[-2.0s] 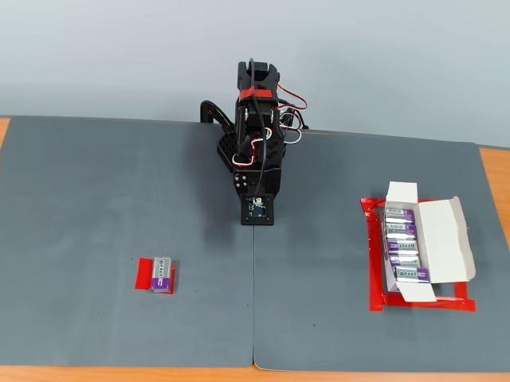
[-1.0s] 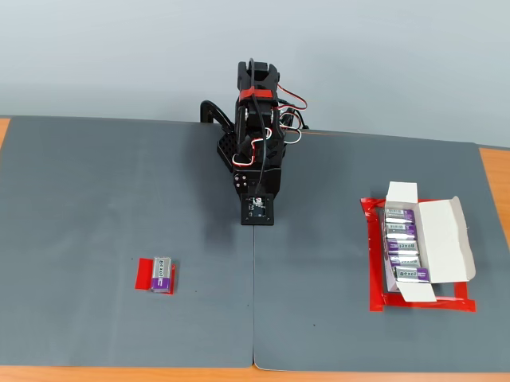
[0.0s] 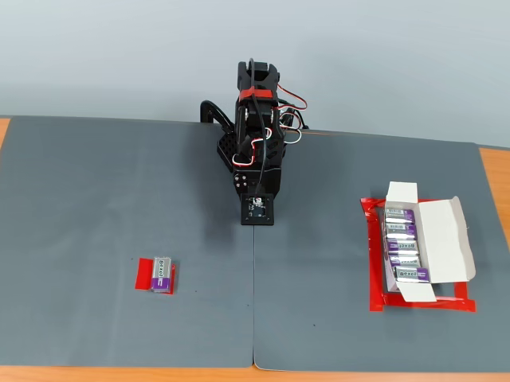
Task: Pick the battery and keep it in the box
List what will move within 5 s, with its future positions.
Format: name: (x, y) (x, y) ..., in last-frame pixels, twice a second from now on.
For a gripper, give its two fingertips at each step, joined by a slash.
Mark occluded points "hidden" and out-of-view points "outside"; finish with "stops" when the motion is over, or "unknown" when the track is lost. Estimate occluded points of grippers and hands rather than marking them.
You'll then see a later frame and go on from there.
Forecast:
gripper: (254, 223)/(254, 223) (254, 223)/(254, 223) (252, 226)/(252, 226) (219, 242)/(219, 242) (192, 261)/(192, 261) (174, 267)/(171, 266) (177, 269)/(148, 263) (180, 271)/(151, 266) (178, 277)/(150, 272) (172, 279)/(144, 274) (172, 279)/(144, 274)

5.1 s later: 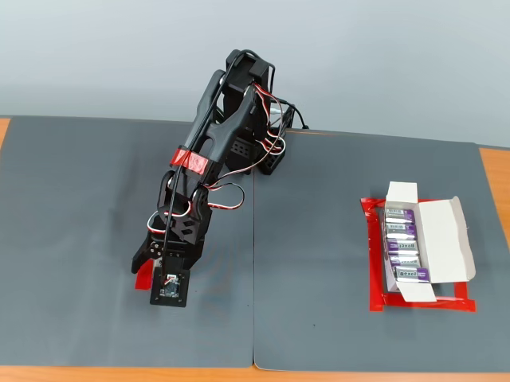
purple and silver 9V battery: (162, 275) (162, 275) hidden hidden (251, 286) (307, 272) (377, 254) (415, 226) stops
gripper: (172, 279)/(144, 274) (170, 278)/(154, 275) (170, 278)/(159, 276) (172, 280)/(161, 278) (229, 286)/(217, 286) (321, 283)/(312, 287) (378, 260)/(370, 265) (417, 224)/(412, 231) (414, 221)/(410, 228) (418, 225)/(415, 232) (418, 222)/(416, 230)

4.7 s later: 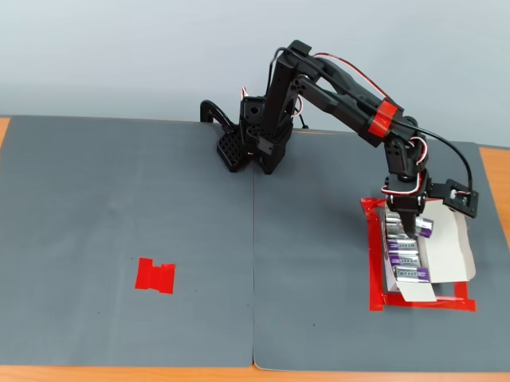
purple and silver 9V battery: (418, 227) (418, 225) (406, 237) stops
gripper: (418, 224)/(415, 232) (418, 222)/(416, 230) (416, 225)/(412, 237) (415, 229)/(414, 230) (406, 235)/(406, 235) (347, 214)/(347, 214) (283, 220)/(283, 220) (266, 232)/(266, 232) (254, 241)/(254, 241) (257, 237)/(257, 237) (256, 233)/(256, 233)

